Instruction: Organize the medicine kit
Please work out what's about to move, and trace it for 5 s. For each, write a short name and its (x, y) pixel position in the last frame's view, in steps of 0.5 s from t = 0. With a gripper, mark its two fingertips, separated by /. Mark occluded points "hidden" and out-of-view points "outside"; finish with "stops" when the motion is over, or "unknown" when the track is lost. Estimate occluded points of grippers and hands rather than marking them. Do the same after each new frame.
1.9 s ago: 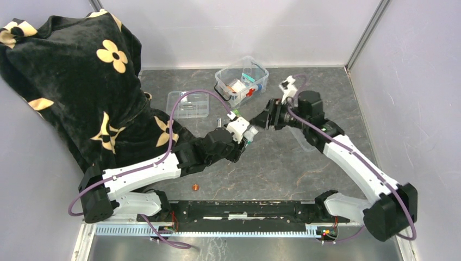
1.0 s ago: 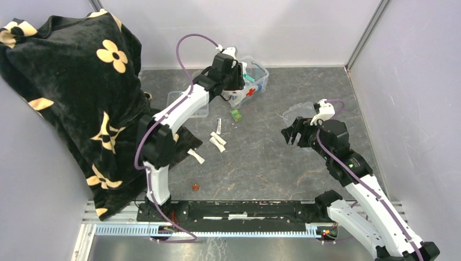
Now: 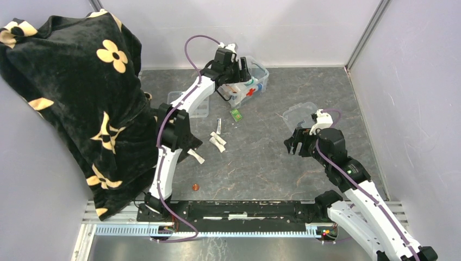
robot's left gripper: (237, 79)/(250, 77) (219, 79)/(234, 77) (198, 131)/(213, 129) (206, 140)/(222, 137) (213, 128)/(229, 125) (226, 121)/(241, 118) (230, 117)/(244, 113) (231, 117)/(242, 114) (230, 118)/(238, 116) (230, 121)/(237, 119) (236, 113)/(244, 112)
robot's right gripper: (286, 141)/(301, 140) (287, 142)/(304, 140) (286, 145)/(303, 144) (286, 149)/(302, 147) (285, 150)/(301, 149) (286, 152)/(302, 150) (286, 153)/(302, 151) (286, 154)/(302, 152) stops

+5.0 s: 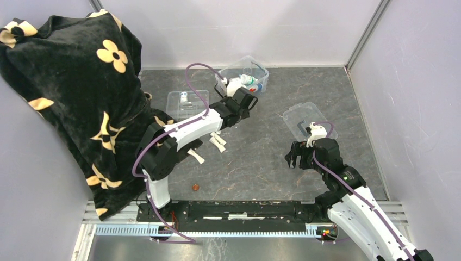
clear divided tray: (188, 104) (188, 104) (188, 104) (188, 104) (188, 104) (188, 104) (188, 104) (188, 104) (190, 105) (200, 112) (215, 122)
narrow white sachet: (219, 126) (219, 126) (219, 126) (219, 126) (219, 126) (219, 126) (219, 126) (219, 126) (219, 126) (222, 129) (234, 138)
robot's left gripper: (237, 112)/(244, 110) (234, 75)/(241, 73) (234, 79)/(242, 77) (226, 73)/(239, 71) (196, 98)/(212, 96) (181, 121)/(199, 120) (201, 112)/(217, 111) (204, 106)/(219, 106) (208, 108)/(222, 108) (215, 119)/(228, 120) (232, 127)/(245, 130)
robot's right gripper: (286, 156)/(302, 154) (286, 157)/(302, 155) (286, 158)/(302, 156) (288, 156)/(304, 154) (288, 142)/(307, 139) (275, 137)/(293, 132) (279, 152)/(295, 146) (279, 157)/(295, 151) stops

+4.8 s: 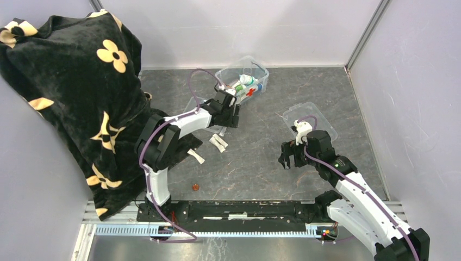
clear divided tray: (205, 115) (227, 129) (244, 139) (248, 143) (250, 145) (250, 145) (250, 145) (250, 145) (246, 142) stops
narrow white sachet: (224, 130) (244, 147) (260, 160) (263, 162) (264, 164) (264, 164) (264, 164) (264, 164) (264, 165) (265, 165) (269, 167)
robot's left gripper: (224, 122)/(237, 124) (242, 133)/(254, 138) (263, 157)/(275, 165) (259, 144)/(274, 153) (212, 120)/(231, 123) (197, 128)/(217, 132) (196, 128)/(217, 131) stops
robot's right gripper: (279, 159)/(295, 153) (282, 159)/(298, 153) (298, 139)/(318, 138) (300, 142)/(319, 144) (288, 158)/(301, 163) (274, 163)/(282, 168) (270, 162)/(275, 165) (268, 159)/(273, 161) (265, 156)/(271, 159) (265, 157)/(270, 157) (268, 159)/(274, 157)

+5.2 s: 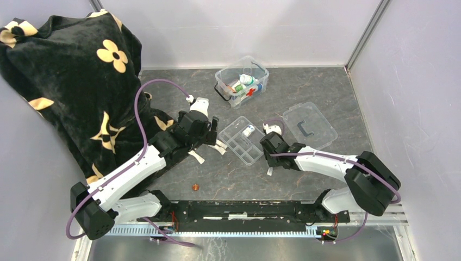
narrow white sachet: (271, 168) (272, 169) (271, 169) (271, 170) (270, 169) (264, 161) (241, 138) hidden (236, 130) stops
robot's left gripper: (193, 129)/(214, 132) (193, 129)/(213, 132) (193, 129)/(213, 133) (193, 129)/(213, 133) (193, 129)/(214, 133) (193, 128)/(214, 132) (187, 134)/(208, 135) (183, 137)/(204, 138) (184, 138)/(205, 139) (188, 143)/(208, 140) (190, 154)/(206, 146)
robot's right gripper: (269, 161)/(276, 159) (269, 165)/(271, 164) (272, 161)/(272, 161) (268, 166)/(274, 165) (269, 167)/(270, 167) (262, 155)/(262, 155) (241, 130)/(241, 130) (235, 120)/(235, 120) (236, 120)/(238, 122) (242, 113)/(247, 114) (272, 142)/(278, 141)

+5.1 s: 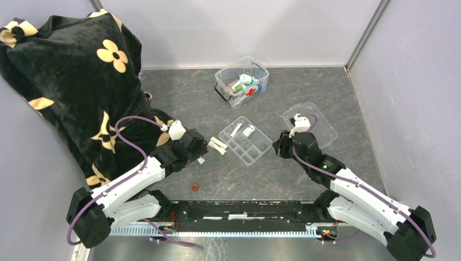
narrow white sachet: (196, 156) (196, 156) (196, 156) (198, 155) (200, 150) (210, 132) (223, 124) (232, 125) stops
robot's left gripper: (189, 154)/(204, 146) (190, 160)/(202, 150) (193, 157)/(201, 150) (196, 154)/(198, 152) (197, 153)/(197, 153) (212, 126)/(212, 126) (230, 122)/(230, 122) (237, 119)/(237, 119) (236, 120)/(239, 124) (220, 120)/(228, 122) (179, 159)/(195, 153)
robot's right gripper: (274, 143)/(280, 143) (277, 148)/(283, 147) (278, 150)/(284, 150) (278, 151)/(284, 150) (278, 151)/(284, 150) (281, 152)/(287, 151) (284, 155)/(290, 153) (286, 156)/(292, 155) (287, 156)/(293, 155) (287, 159)/(293, 158) (280, 164)/(287, 163)

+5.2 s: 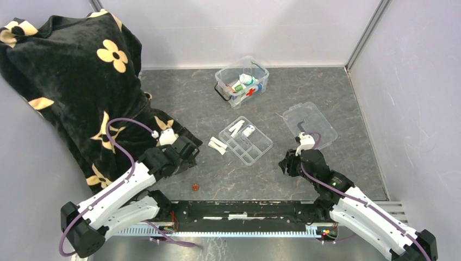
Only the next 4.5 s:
small round red tin: (195, 187) hidden hidden hidden hidden hidden hidden hidden (248, 158) (248, 159)
robot's left gripper: (175, 168)/(191, 161) (183, 183)/(200, 177) (188, 188)/(199, 184) (191, 187)/(199, 184) (195, 186)/(199, 184) (218, 163)/(223, 162) (242, 149)/(247, 149) (247, 153)/(251, 153) stops
robot's right gripper: (279, 163)/(286, 162) (281, 164)/(292, 163) (283, 161)/(295, 159) (283, 161)/(295, 159) (284, 161)/(295, 159) (286, 160)/(298, 159) (289, 158)/(301, 156) stops

